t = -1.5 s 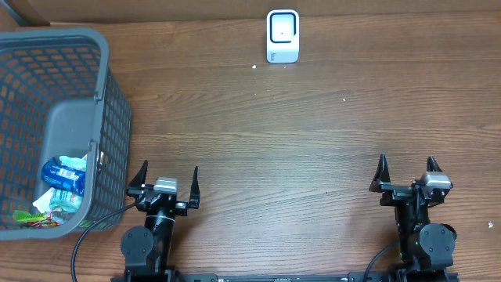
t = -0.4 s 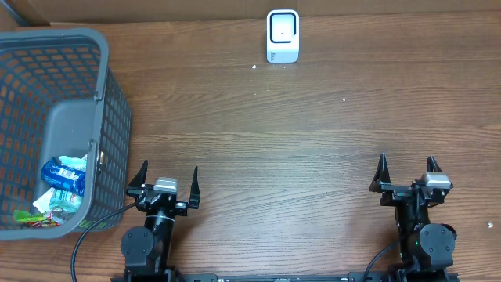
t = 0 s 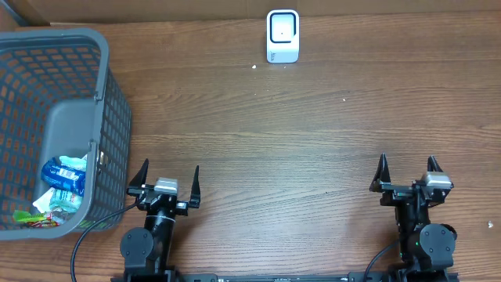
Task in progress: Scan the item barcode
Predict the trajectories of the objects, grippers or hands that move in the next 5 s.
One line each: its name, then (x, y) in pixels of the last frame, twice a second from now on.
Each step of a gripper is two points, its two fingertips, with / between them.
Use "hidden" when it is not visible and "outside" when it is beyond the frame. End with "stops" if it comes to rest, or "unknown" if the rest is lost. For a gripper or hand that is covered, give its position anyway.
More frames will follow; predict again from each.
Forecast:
blue snack packet: (63, 176) (63, 176) (63, 176) (63, 176) hidden hidden (63, 176) (63, 176) (63, 177) (65, 181) (67, 186)
robot's left gripper: (151, 160)/(194, 167) (148, 157)/(193, 164) (149, 156)/(194, 163) (132, 148)/(185, 159) (118, 97)/(176, 114) (144, 95)/(189, 106) (132, 87)/(173, 83) outside/(33, 109) (32, 182)/(52, 147) (62, 191)/(69, 178) (61, 181)/(61, 181)
robot's right gripper: (383, 155)/(428, 158) (380, 155)/(425, 156) (372, 157)/(416, 152) (379, 153)/(428, 144) (382, 117)/(435, 105) (364, 97)/(411, 84) (351, 109)/(392, 95) (349, 112)/(389, 98) (343, 111)/(381, 100) (340, 109)/(377, 100) (340, 109)/(377, 100)

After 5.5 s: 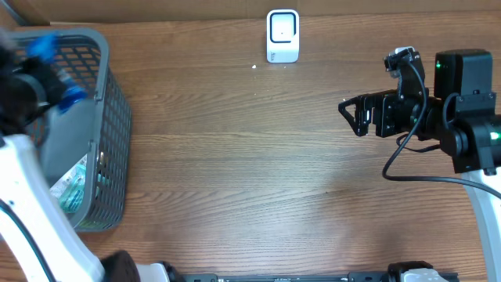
blue snack packet: (57, 72) (221, 103) (241, 138) (246, 146) stops
teal wipes packet: (75, 190) (75, 190) (75, 190) (75, 190) (75, 190) (80, 191) (86, 196) (89, 195) (90, 192) (91, 181) (68, 128)
Haribo candy bag: hidden (42, 214) (42, 214) (42, 214) (42, 214) hidden hidden hidden hidden (61, 206) (61, 206)
white tube with gold cap: (63, 183) (63, 183) (63, 183) (63, 183) (63, 183) (63, 183) (65, 185) (66, 179) (66, 172) stops
robot's left gripper: (61, 79)/(61, 79) (217, 106)/(217, 106) (234, 149)/(251, 148) (177, 74)/(223, 68) (26, 158)/(69, 117) (46, 210)/(69, 168) (67, 227)/(82, 189) (78, 210)/(98, 175) (94, 198)/(108, 182) (102, 181)/(102, 181) (50, 121)/(50, 121)

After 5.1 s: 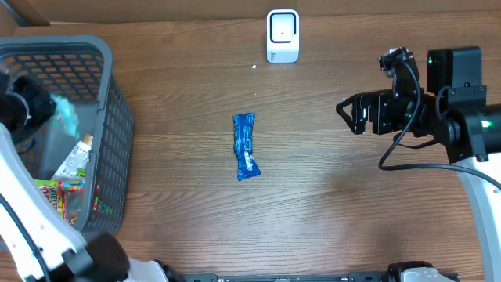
teal wipes packet: (63, 115) (148, 119) (241, 137) (335, 154) (331, 156) (327, 158) (323, 161) stops
Haribo candy bag: (61, 206) (61, 206) (61, 206) (61, 206) (61, 206) (61, 206) (61, 206) (70, 208) (69, 199) (68, 166) (92, 179)
robot's left gripper: (51, 107)/(51, 107) (184, 81)/(184, 81) (282, 129)/(288, 129) (255, 116)/(278, 116) (105, 91)/(130, 78) (34, 172)/(54, 146) (66, 213)/(87, 175) (90, 221)/(104, 195) (95, 204)/(95, 204) (48, 132)/(48, 132) (59, 124)/(82, 105)

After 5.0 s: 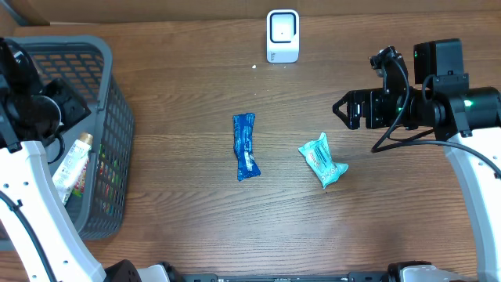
Haribo candy bag: (92, 179) (92, 179) (91, 181) (90, 184) (102, 183) (140, 172) (179, 161) (204, 156) stops
robot's left gripper: (61, 120)/(82, 104) (56, 178)/(81, 140) (89, 200)/(106, 166) (100, 188)/(101, 185) (85, 166)/(85, 165) (85, 89)/(86, 88) (193, 131)/(193, 131) (188, 151)/(211, 151) (173, 93)/(207, 93) (40, 128)/(85, 102) (34, 171)/(67, 139)

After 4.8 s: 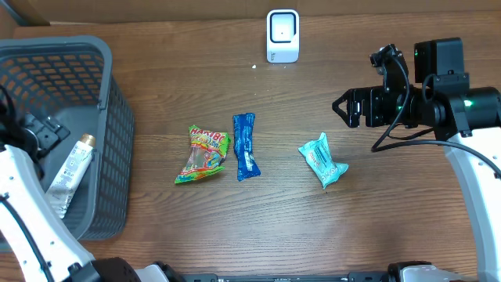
white tube with gold cap: (67, 176) (67, 176) (67, 176) (73, 173) (91, 166) (152, 144) (214, 122) (260, 116) (282, 132) (299, 146) (299, 146)
robot's left gripper: (20, 167)/(57, 134) (49, 166)/(83, 143) (63, 167)/(96, 153) (81, 159)/(84, 158) (90, 160)/(92, 159) (50, 85)/(52, 84) (199, 72)/(200, 72) (281, 113)/(282, 113) (288, 131)/(303, 130) (284, 99)/(305, 101) (222, 44)/(252, 46)
robot's right gripper: (334, 107)/(368, 102) (334, 108)/(368, 103) (334, 109)/(368, 104) (334, 109)/(368, 104) (334, 109)/(368, 104) (334, 106)/(367, 101) (338, 104)/(367, 101) (374, 93)/(407, 105) (380, 95)/(414, 110) (369, 102)/(403, 116) (343, 118)/(374, 124)

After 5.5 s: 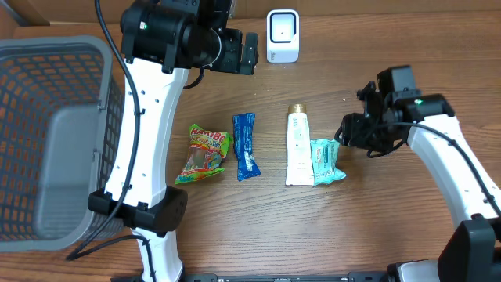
teal wipes packet: (326, 161) (329, 161) (337, 159) (347, 158) (350, 157) (350, 157) (351, 157) (356, 159) (364, 162) stops
robot's right gripper: (336, 139)/(354, 142) (329, 160)/(344, 162) (328, 159)/(337, 160) (358, 142)/(365, 145) (367, 133)/(378, 138) (333, 129)/(351, 128) (325, 151)/(342, 147) (336, 164)/(355, 159) (345, 164)/(352, 163) (334, 163)/(362, 155) (343, 162)/(371, 155)

